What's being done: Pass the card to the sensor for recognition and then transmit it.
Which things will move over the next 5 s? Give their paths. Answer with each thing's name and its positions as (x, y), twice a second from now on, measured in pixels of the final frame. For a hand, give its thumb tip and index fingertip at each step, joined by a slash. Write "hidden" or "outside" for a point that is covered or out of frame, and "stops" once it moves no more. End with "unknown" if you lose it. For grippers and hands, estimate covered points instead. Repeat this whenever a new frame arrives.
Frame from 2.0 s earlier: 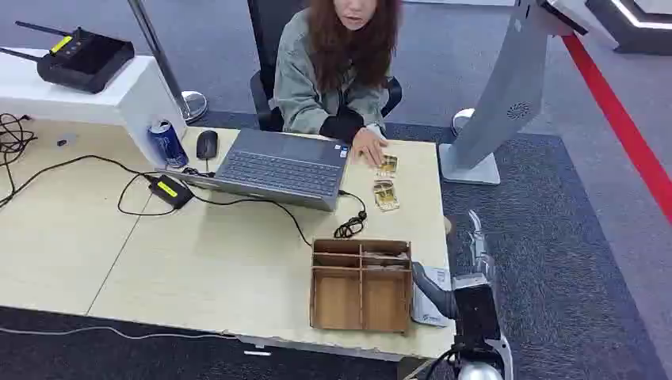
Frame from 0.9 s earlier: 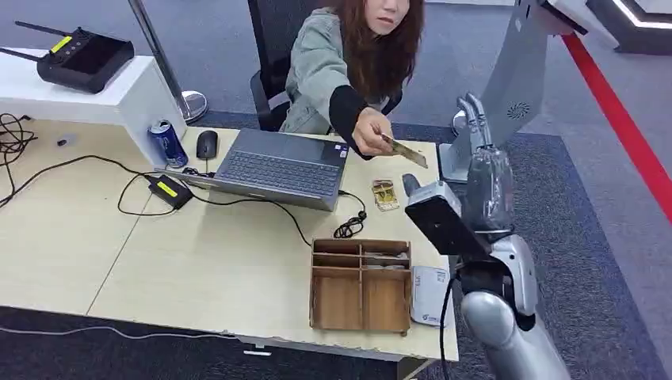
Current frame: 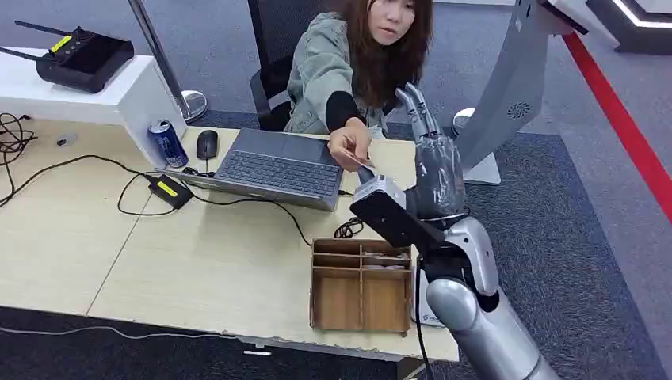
yellow printed card: (361, 163) (370, 155) (364, 161) (391, 185) (430, 226) (449, 251) (453, 260) (453, 273) (461, 277) (486, 271) (575, 200)
silver robot hand: (363, 168)/(398, 91) (375, 160)/(363, 152) (371, 173)/(356, 168) (399, 197)/(385, 192) (433, 237)/(425, 231) (445, 261)/(438, 255) (448, 269)/(441, 262) (448, 278)/(443, 271) (457, 282)/(452, 274) (480, 278)/(477, 269) (566, 210)/(561, 202)
human hand on the left: (350, 154)/(363, 162) (355, 153)/(365, 150) (343, 173)/(350, 165) (335, 133)/(335, 137) (328, 127)/(327, 132) (326, 129)/(325, 134) (326, 129)/(324, 133) (327, 129)/(326, 133) (327, 129)/(327, 133) (327, 129)/(327, 133) (340, 108)/(335, 115)

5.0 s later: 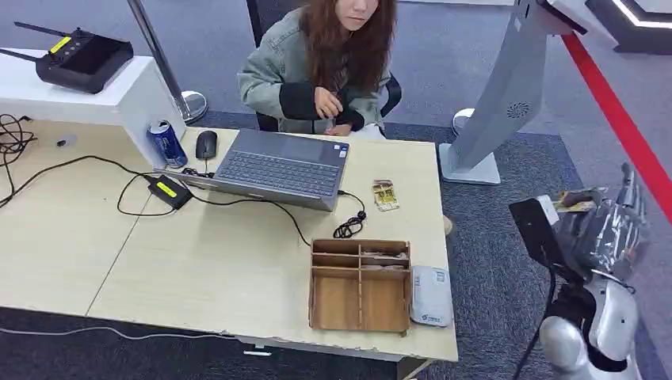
yellow printed card: (575, 200) (527, 104) (394, 97) (354, 113) (361, 153) (374, 196) stops
silver robot hand: (566, 210)/(561, 202) (526, 114)/(519, 107) (391, 105)/(386, 96) (348, 114)/(340, 87) (352, 159)/(361, 109) (363, 212)/(394, 140) (369, 221)/(381, 178) (372, 232)/(371, 212) (370, 248)/(371, 228) (369, 259)/(372, 240) (372, 262)/(373, 248)
human hand on the left: (340, 108)/(335, 115) (422, 102)/(441, 87) (370, 97)/(381, 89) (353, 111)/(359, 106) (342, 122)/(345, 121) (332, 129)/(331, 134) (329, 130)/(328, 134) stops

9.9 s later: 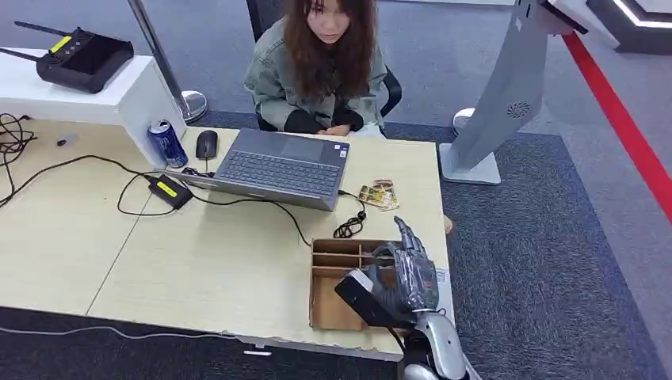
silver robot hand: (373, 263)/(373, 255) (370, 263)/(371, 256) (367, 267)/(368, 256) (365, 270)/(365, 256) (366, 272)/(369, 251) (369, 272)/(373, 247) (375, 268)/(378, 248) (381, 267)/(382, 251) (385, 268)/(385, 254) stops
human hand on the left: (327, 130)/(328, 134) (327, 130)/(328, 134) (327, 130)/(328, 134) (327, 130)/(328, 134) (327, 130)/(328, 134) (327, 130)/(328, 134) (327, 130)/(328, 134) (327, 130)/(328, 134) (327, 130)/(328, 134) (327, 130)/(328, 134) (331, 113)/(324, 121)

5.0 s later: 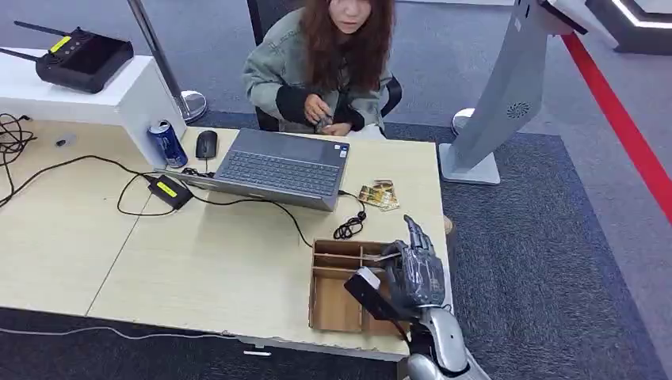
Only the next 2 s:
yellow printed card: (385, 257) (410, 218) (427, 177) (430, 131) (433, 103)
silver robot hand: (387, 263)/(382, 253) (415, 227)/(408, 214) (432, 186)/(425, 173) (432, 140)/(426, 127) (433, 112)/(426, 100)
human hand on the left: (331, 113)/(324, 121) (383, 151)/(374, 160) (414, 157)/(406, 169) (412, 117)/(414, 131) (411, 92)/(419, 108)

